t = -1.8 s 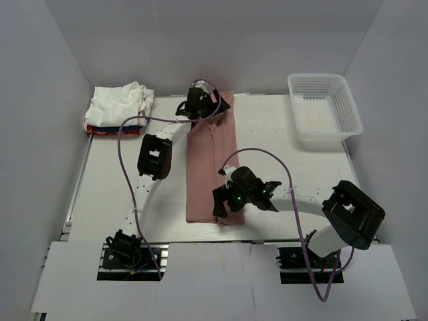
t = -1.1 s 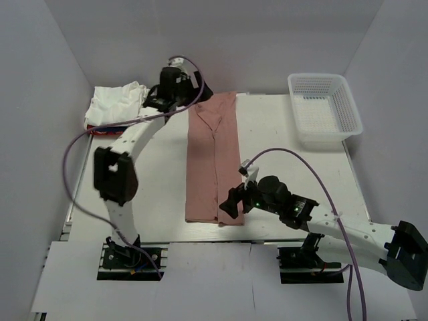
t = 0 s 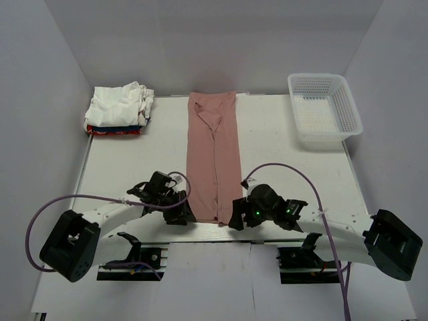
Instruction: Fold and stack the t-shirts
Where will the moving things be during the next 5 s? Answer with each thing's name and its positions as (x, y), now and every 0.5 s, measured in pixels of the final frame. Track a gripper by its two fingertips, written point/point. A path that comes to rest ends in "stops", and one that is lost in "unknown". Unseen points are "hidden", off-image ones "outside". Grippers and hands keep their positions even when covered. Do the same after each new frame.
pink printed t-shirt: (213, 158) (213, 157) (214, 153) (213, 140) (213, 134) stops
robot's left gripper: (187, 223)/(196, 220) (192, 220)/(192, 220) (196, 202)/(196, 202) (196, 160)/(196, 160) (196, 137)/(196, 137) (195, 130)/(195, 130) (182, 129)/(199, 123) (166, 168)/(185, 159) (160, 179)/(179, 169) (171, 172)/(189, 165) (184, 163)/(196, 158)
robot's right gripper: (229, 225)/(243, 220) (237, 223)/(239, 222) (238, 212)/(238, 212) (228, 157)/(228, 157) (233, 138)/(233, 138) (232, 133)/(232, 133) (224, 132)/(241, 131) (203, 142)/(218, 137) (198, 124)/(213, 121) (222, 139)/(239, 137) (230, 159)/(247, 159)

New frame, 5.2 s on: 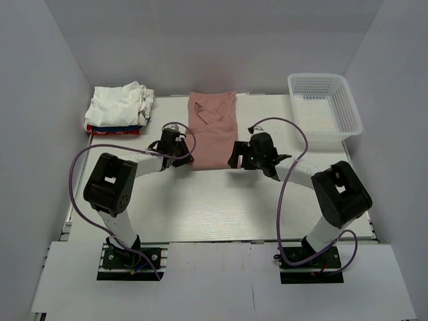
pink printed t-shirt: (213, 131) (213, 131) (215, 142) (218, 150) (219, 142) (220, 136) (220, 133) (220, 132) (219, 142) (218, 160) (219, 166)
robot's left gripper: (188, 161)/(194, 159) (192, 162)/(192, 162) (195, 171)/(195, 171) (199, 165)/(199, 165) (205, 132)/(205, 132) (201, 115)/(201, 115) (193, 116)/(208, 110) (199, 116)/(214, 114) (204, 149)/(218, 147) (197, 168)/(214, 167) (192, 140)/(208, 140)
robot's right gripper: (229, 162)/(245, 162) (232, 163)/(241, 165) (239, 171)/(239, 171) (238, 170)/(238, 170) (243, 137)/(243, 137) (245, 118)/(245, 118) (236, 108)/(250, 114) (232, 113)/(246, 117) (218, 147)/(230, 150) (222, 173)/(237, 174) (234, 144)/(252, 147)

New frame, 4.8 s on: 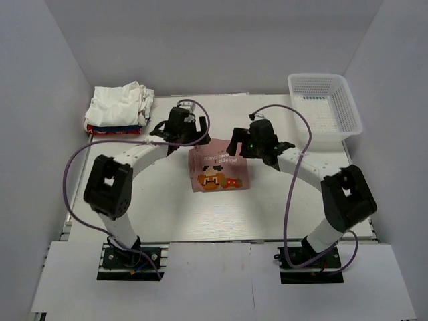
pink printed t-shirt: (219, 166) (219, 166) (217, 163) (212, 163) (205, 165) (205, 165) (205, 165) (200, 154) (177, 131) (147, 113) (132, 98)
robot's left gripper: (191, 141)/(210, 140) (195, 145)/(197, 145) (193, 142)/(193, 142) (184, 144)/(184, 144) (171, 149)/(184, 145) (167, 166)/(186, 161) (182, 165)/(192, 163) (185, 154)/(186, 154) (165, 114)/(167, 115) (139, 92)/(141, 93) (117, 82)/(119, 83)
robot's right gripper: (228, 150)/(245, 152) (235, 145)/(251, 148) (238, 141)/(238, 141) (232, 143)/(232, 143) (223, 141)/(238, 143) (231, 145)/(247, 147) (234, 148)/(250, 150) (240, 149)/(257, 151) (255, 150)/(274, 153) (257, 148)/(276, 150) (258, 151)/(277, 152)

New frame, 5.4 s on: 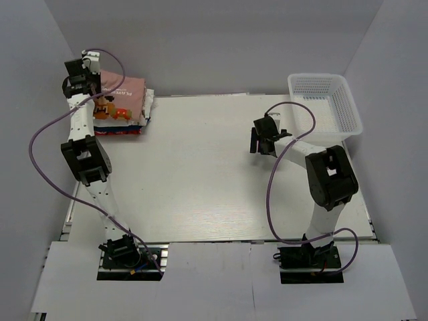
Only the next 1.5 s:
robot's left gripper: (97, 88)/(98, 88) (91, 92)/(93, 92) (81, 98)/(102, 96) (123, 88)/(143, 85)

